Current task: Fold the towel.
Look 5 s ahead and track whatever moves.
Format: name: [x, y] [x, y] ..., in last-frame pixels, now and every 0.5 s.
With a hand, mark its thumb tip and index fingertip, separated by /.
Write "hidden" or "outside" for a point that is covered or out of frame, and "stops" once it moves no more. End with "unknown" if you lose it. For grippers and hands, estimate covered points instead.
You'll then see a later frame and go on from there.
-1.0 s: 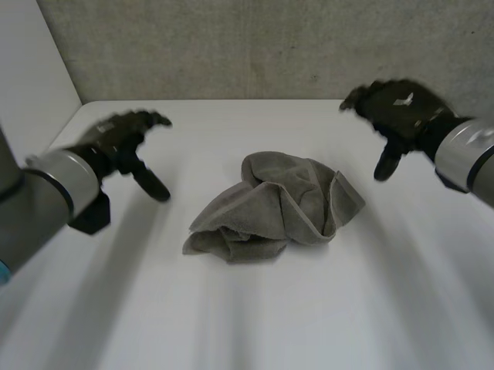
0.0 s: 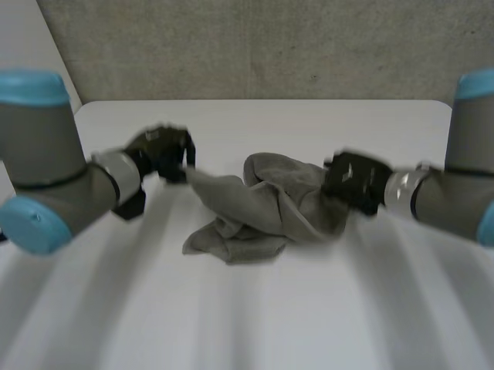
gray towel: [266, 208] [273, 209] [280, 210] [285, 198] [283, 134] [280, 155] [291, 199] [294, 216] [291, 206] stops
left hand: [184, 177]/[191, 165] [160, 186]/[167, 175] [136, 194]/[143, 185] [115, 189]/[122, 180] [105, 129]/[110, 117] [112, 157]/[118, 147] [126, 205]/[134, 195] [148, 194]/[158, 184] [154, 187]/[165, 169] [156, 199]/[171, 168] [157, 226]/[177, 177]
right hand: [337, 200]/[324, 190] [382, 192]/[370, 182] [428, 183]/[417, 173] [464, 167]/[453, 154] [462, 116]/[449, 92] [454, 138]/[440, 119] [477, 174]/[466, 163] [426, 173]/[409, 157] [413, 170]/[400, 149] [416, 183]/[402, 159] [429, 209]/[412, 180]

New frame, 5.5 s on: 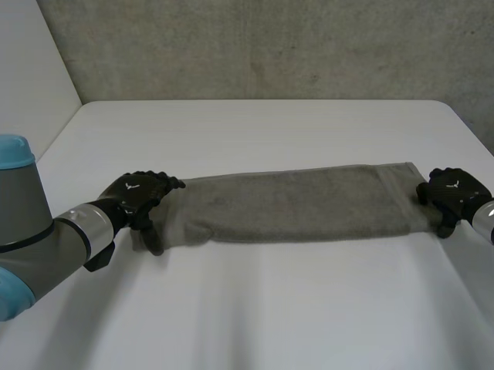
gray towel: [287, 206] [315, 206] [286, 208] [264, 214] [267, 214] [270, 217] [269, 221] [257, 227] [252, 229] stops
left hand: [157, 252]/[184, 186] [154, 249]/[179, 181] [144, 232]/[166, 163] [159, 225]/[181, 155] [210, 239]/[233, 172] [206, 242]/[227, 173] [203, 241]/[222, 170] [207, 222]/[222, 148] [222, 232]/[231, 166] [197, 185]/[185, 117] [141, 86]/[99, 6]
right hand: [442, 234]/[422, 201] [485, 169]/[479, 144] [330, 131]/[313, 101] [268, 203]/[248, 170] [353, 236]/[334, 192] [334, 203]/[317, 172] [313, 185]/[298, 158] [291, 225]/[265, 171] [280, 252]/[259, 191] [318, 206]/[307, 135] [383, 116]/[380, 26]

